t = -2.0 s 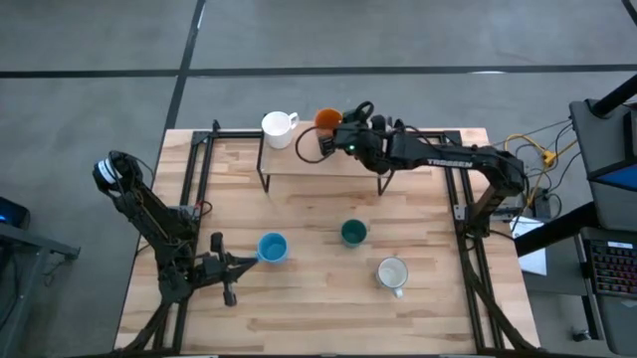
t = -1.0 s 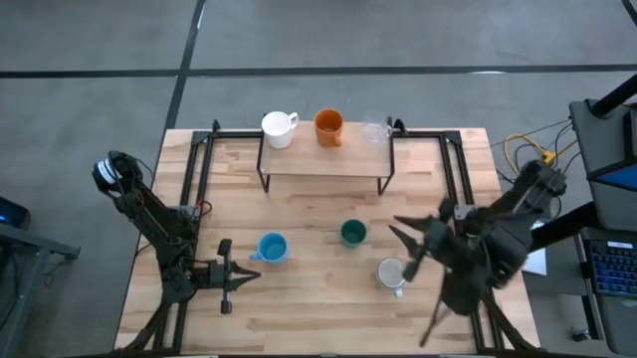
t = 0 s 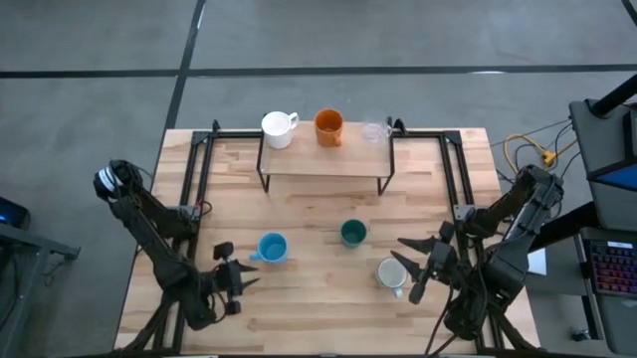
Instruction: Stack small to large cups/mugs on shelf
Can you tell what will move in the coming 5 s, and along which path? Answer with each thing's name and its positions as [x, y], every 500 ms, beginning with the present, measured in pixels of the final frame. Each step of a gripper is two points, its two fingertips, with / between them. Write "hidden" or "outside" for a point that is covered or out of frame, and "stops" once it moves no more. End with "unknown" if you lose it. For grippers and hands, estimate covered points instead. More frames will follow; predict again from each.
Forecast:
blue mug: [272, 249] [272, 249] [272, 249] [272, 249] [272, 248] [279, 262] [285, 262] [289, 224] [292, 178] [300, 155] [303, 153]
robot's left gripper: [258, 271]/[260, 278] [241, 253]/[246, 260] [245, 254]/[250, 261] [247, 254]/[252, 261] [252, 249]/[256, 256] [261, 261]/[262, 262] [268, 259]/[269, 261] [269, 221]/[270, 223] [271, 175]/[272, 176] [282, 157]/[284, 158] [280, 156]/[281, 157]

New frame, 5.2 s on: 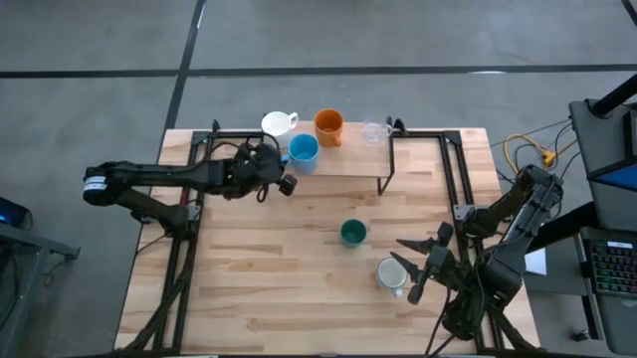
robot's left gripper: [283, 157]/[285, 158] [284, 155]/[285, 156] [283, 153]/[284, 154] [282, 152]/[284, 153] [281, 151]/[285, 154] [280, 149]/[288, 156] [268, 161]/[274, 169] [259, 219]/[259, 230] [261, 227]/[263, 238] [284, 238]/[284, 249] [288, 237]/[289, 249]
robot's right gripper: [391, 251]/[396, 241] [391, 251]/[396, 241] [390, 251]/[396, 241] [390, 251]/[396, 241] [391, 251]/[396, 241] [391, 251]/[396, 241] [390, 253]/[396, 243] [388, 292]/[392, 283] [384, 307]/[392, 292] [379, 315]/[388, 299] [391, 321]/[400, 308]

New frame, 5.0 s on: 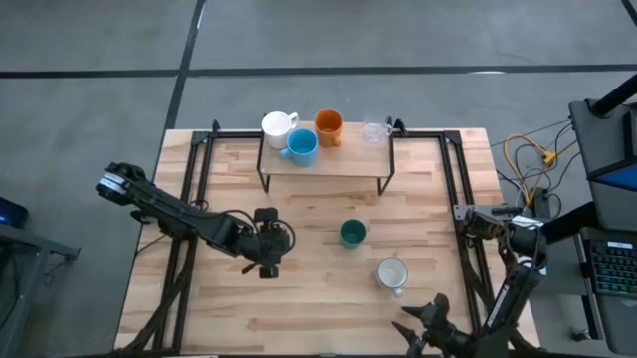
white patterned mug with dark rim: [392, 274] [392, 274] [392, 274] [392, 270] [391, 269] [390, 269] [387, 265] [384, 232] [373, 186] [368, 162] [364, 144]
robot's right gripper: [391, 321]/[400, 308] [401, 308]/[413, 298] [396, 296]/[409, 288] [392, 285]/[406, 278] [398, 282]/[404, 279] [398, 282]/[401, 281] [394, 278]/[397, 276] [395, 250]/[398, 248] [384, 200]/[387, 198] [381, 168]/[383, 167] [373, 157]/[376, 156]

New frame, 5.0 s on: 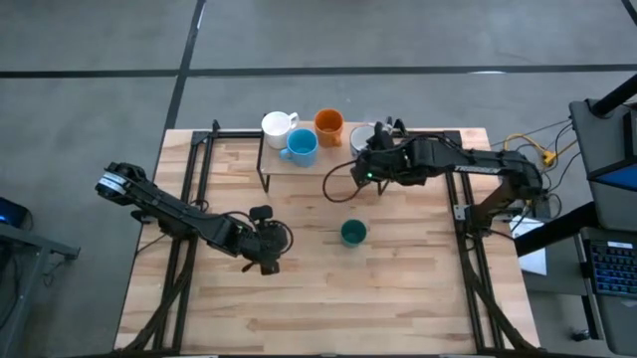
robot's right gripper: [373, 157]/[376, 156] [370, 154]/[373, 153] [371, 152]/[374, 151] [365, 150]/[368, 149] stops

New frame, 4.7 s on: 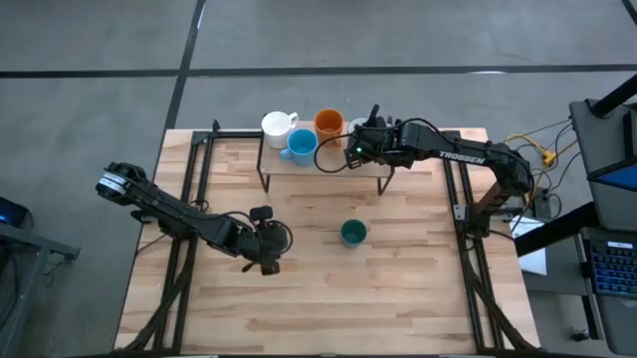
robot's left gripper: [285, 233]/[287, 244] [285, 233]/[287, 244] [284, 236]/[286, 247] [288, 253]/[284, 264] [287, 250]/[283, 261] [310, 242]/[305, 252] [324, 241]/[317, 251] [337, 242]/[334, 247] [334, 238]/[332, 241] [310, 234]/[306, 238] [278, 221]/[275, 226]
robot's right gripper: [365, 148]/[373, 145] [363, 148]/[374, 145] [358, 148]/[370, 143] [353, 190]/[363, 181] [386, 280]/[390, 264] [397, 289]/[402, 275] [385, 304]/[386, 290] [380, 310]/[382, 296] [370, 308]/[372, 294] [367, 280]/[367, 266] [374, 255]/[372, 241]

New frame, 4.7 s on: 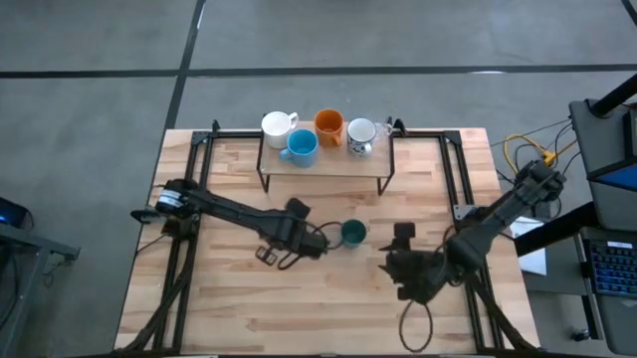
robot's left gripper: [286, 227]/[283, 232] [273, 220]/[271, 225] [258, 216]/[256, 222] [255, 217]/[254, 222] stops
robot's right gripper: [378, 265]/[379, 250] [373, 240]/[371, 227] [368, 245]/[364, 233] [358, 246]/[355, 234] [360, 251]/[357, 239] [362, 245]/[360, 233] [362, 245]/[360, 236] [365, 242]/[364, 240] [369, 239]/[369, 239] [376, 239]/[376, 238] [377, 240]/[377, 240]

